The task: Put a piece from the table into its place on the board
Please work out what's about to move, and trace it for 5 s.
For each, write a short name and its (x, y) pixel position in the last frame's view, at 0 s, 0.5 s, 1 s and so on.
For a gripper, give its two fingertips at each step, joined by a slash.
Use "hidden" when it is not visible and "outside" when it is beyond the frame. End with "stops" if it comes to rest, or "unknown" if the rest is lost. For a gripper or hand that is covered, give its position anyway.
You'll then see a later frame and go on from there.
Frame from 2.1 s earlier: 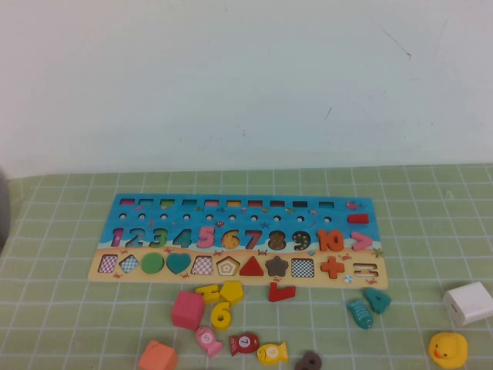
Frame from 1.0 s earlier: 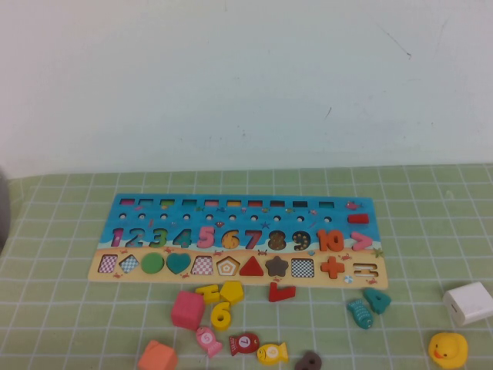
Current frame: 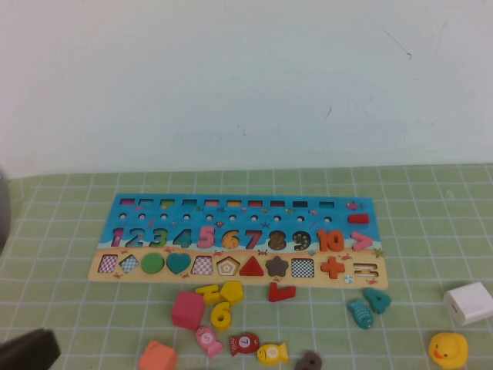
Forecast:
yellow number 6 piece: (220, 316) hidden hidden (220, 316) (220, 316) (220, 315) (217, 314) (220, 281) (229, 233) stops
robot's left gripper: (50, 344)/(50, 344) (118, 302)/(118, 302) (212, 325)/(212, 325) (232, 334)/(237, 337) (215, 314)/(240, 322) (204, 310)/(228, 320) (204, 316)/(227, 325) (211, 292)/(228, 299) (216, 230)/(233, 236) (226, 242)/(242, 248) (220, 236)/(235, 241)

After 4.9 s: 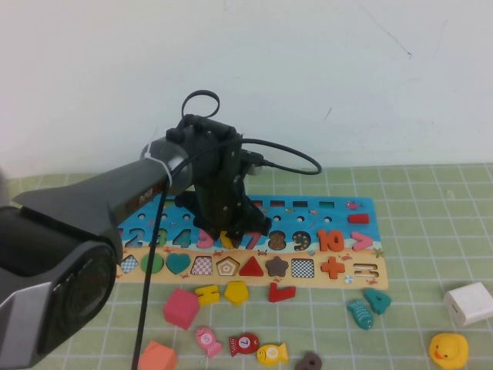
robot's left gripper: (220, 236)/(236, 241) (225, 237)/(240, 242) (223, 236)/(241, 242) (220, 235)/(241, 241) (228, 230)/(242, 234) (238, 219)/(242, 220) (255, 236)/(256, 236) (242, 242)/(242, 242) (237, 217)/(237, 217) (243, 163)/(243, 163) (191, 209)/(191, 209)

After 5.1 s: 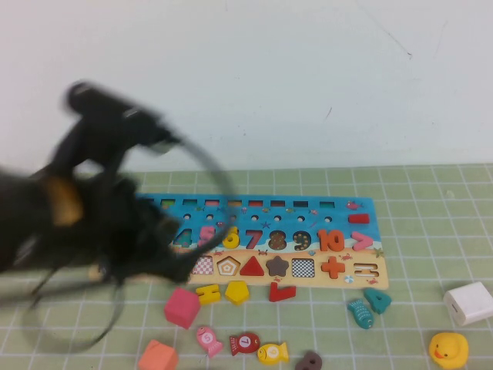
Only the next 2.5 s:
robot's left gripper: (170, 226)/(170, 226) (65, 308)/(65, 308) outside (13, 342)/(13, 342) outside outside

